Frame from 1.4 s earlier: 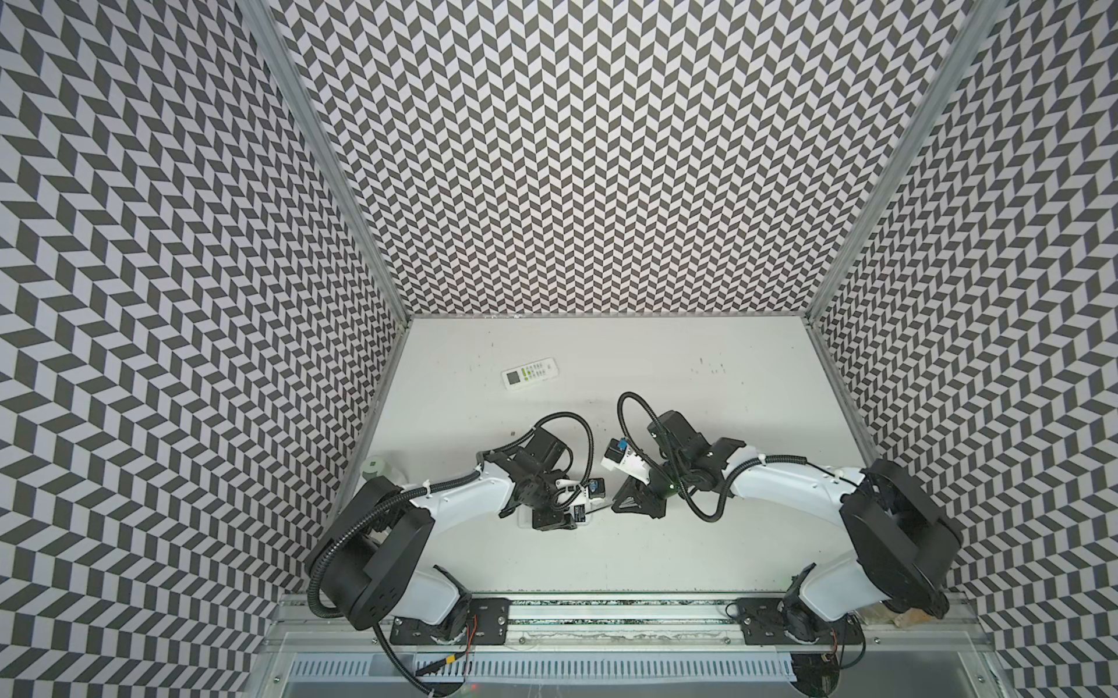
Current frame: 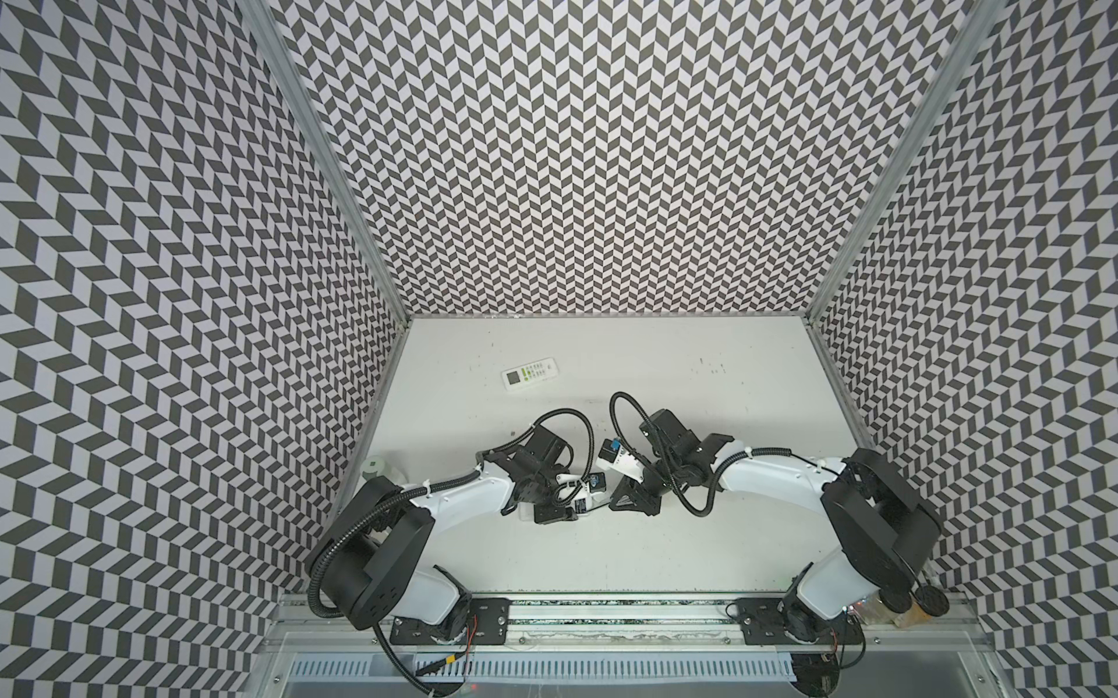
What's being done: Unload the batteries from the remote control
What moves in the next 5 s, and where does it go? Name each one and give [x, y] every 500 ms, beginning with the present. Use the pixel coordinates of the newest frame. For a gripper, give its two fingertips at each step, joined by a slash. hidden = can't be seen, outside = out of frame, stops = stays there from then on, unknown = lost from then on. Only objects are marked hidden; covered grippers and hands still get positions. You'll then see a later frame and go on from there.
robot's right gripper: [611, 508]/[612, 502] [606, 508]/[608, 501] [607, 505]/[610, 498] [605, 482]/[608, 475] [606, 513]/[608, 505] [607, 507]/[609, 499] [608, 512]/[609, 505] [608, 509]/[609, 501] [609, 508]/[611, 501] [624, 497]/[626, 490] [615, 508]/[617, 502]

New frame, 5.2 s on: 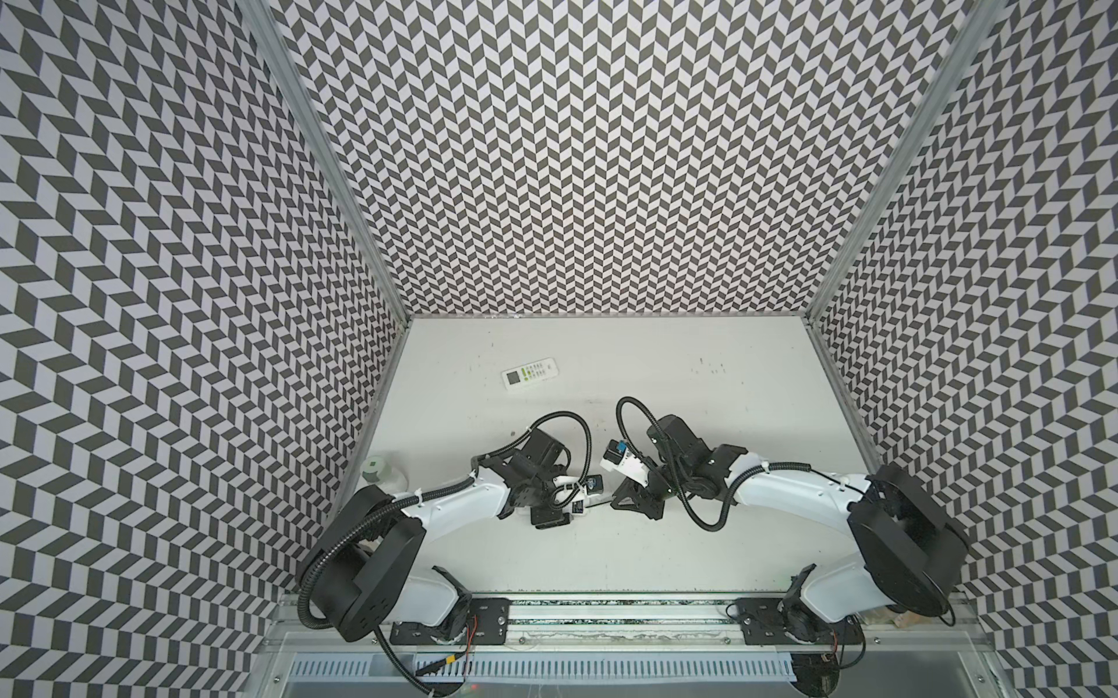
robot's right gripper: [612, 506]/[614, 500] [606, 503]/[608, 497] [607, 509]/[608, 503] [602, 509]/[604, 503] [605, 508]/[607, 500] [605, 476]/[608, 469] [609, 506]/[611, 499] stops

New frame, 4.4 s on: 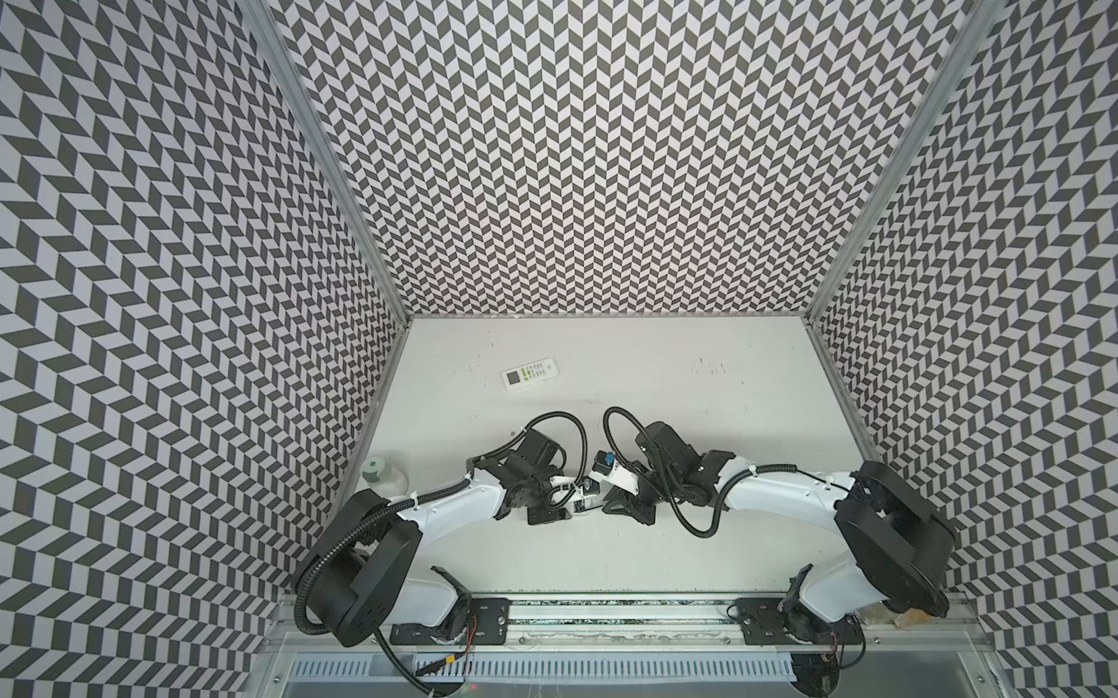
small black battery: [580, 506] [580, 506] [580, 506] [581, 506] [603, 500] stops
small black battery: [576, 508] [576, 508] [576, 508] [576, 508] [581, 506] hidden hidden [552, 462] [536, 475] [517, 490] [517, 490]
clear-handled screwdriver: [608, 506] [606, 506] [605, 506] [609, 482] [621, 454] [629, 452] [636, 457] [602, 460] [581, 465] [562, 469] [570, 466]
robot's left gripper: [566, 491]/[567, 515] [566, 491]/[567, 515] [566, 491]/[567, 515] [566, 491]/[567, 515] [566, 489]/[569, 520] [568, 488]/[573, 521] [546, 432]/[564, 460] [508, 401]/[535, 423] [483, 394]/[515, 415] [497, 423]/[510, 460] [504, 464]/[505, 506]
robot's right gripper: [604, 511]/[605, 503] [605, 509]/[606, 502] [604, 508]/[605, 501] [599, 493]/[601, 486] [612, 459]/[616, 453] [638, 442]/[642, 437] [632, 463]/[635, 458] [596, 466]/[600, 461] [570, 463]/[573, 458] stops

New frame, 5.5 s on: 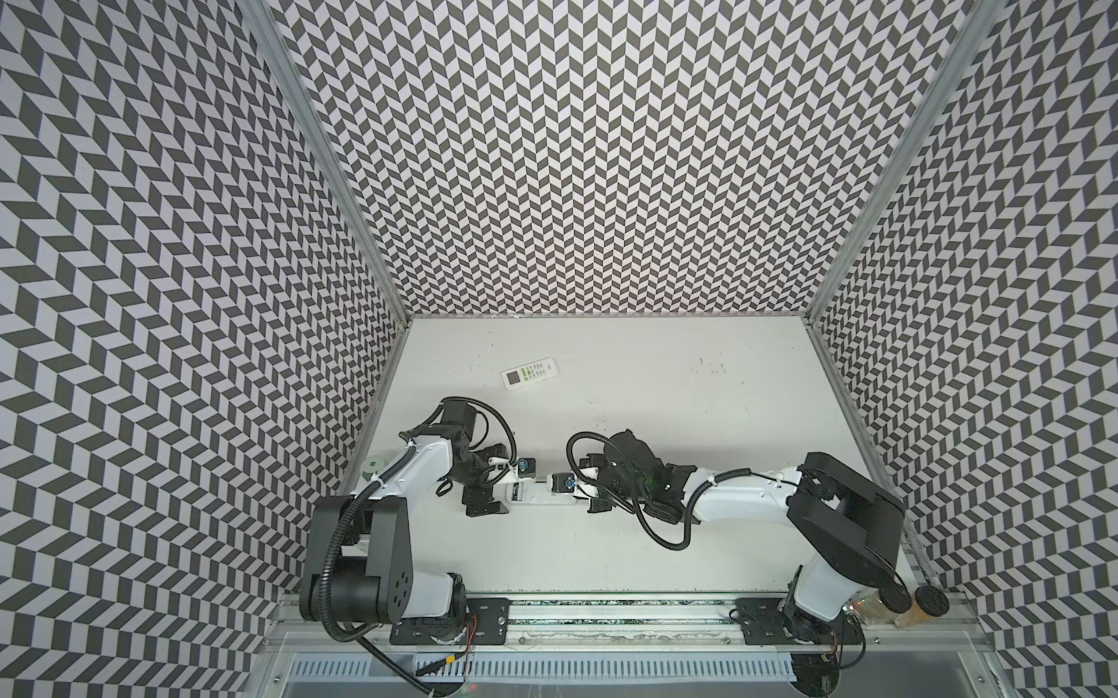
robot's right gripper: [558, 486]/[558, 477] [551, 490]/[549, 482] stops

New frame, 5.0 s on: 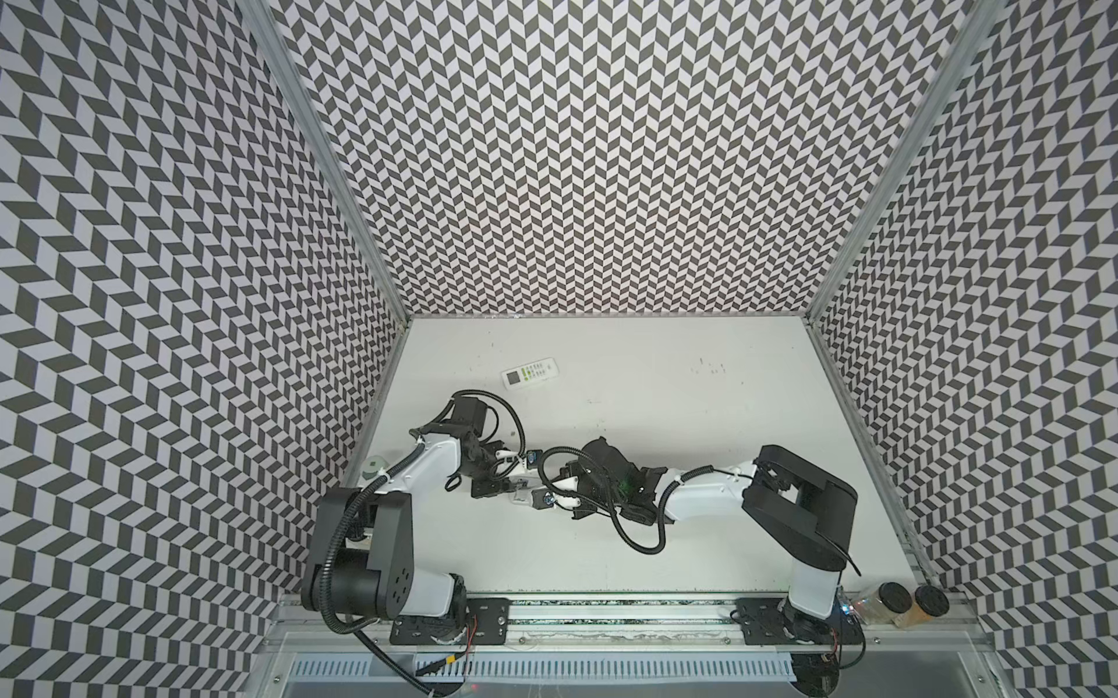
white remote control: [543, 496] [543, 496] [543, 496] [544, 496] [545, 497] [544, 499] [545, 498] [546, 476] [547, 443] [547, 408] [547, 410]
clear-handled screwdriver: hidden hidden [618, 457] [639, 446] [661, 435] [682, 427] [691, 430] [695, 435] [677, 437] [653, 438] [634, 428]
robot's left gripper: [513, 473]/[513, 491] [513, 475]/[513, 482] [526, 442]/[526, 447] [513, 408]/[523, 433] [551, 451]/[549, 492] [549, 478]/[541, 520] [552, 481]/[546, 511] [556, 467]/[553, 491] [553, 417]/[555, 440] [549, 390]/[553, 418] [536, 345]/[548, 379]
robot's right gripper: [545, 492]/[544, 484] [557, 490]/[556, 482] [617, 463]/[620, 455] [639, 446]/[644, 439] [662, 436]/[667, 431] [677, 424]/[683, 422] [684, 427]/[689, 426] [687, 433]/[693, 433] [687, 430]/[699, 432] [689, 429]/[702, 431] [649, 412]/[683, 409]

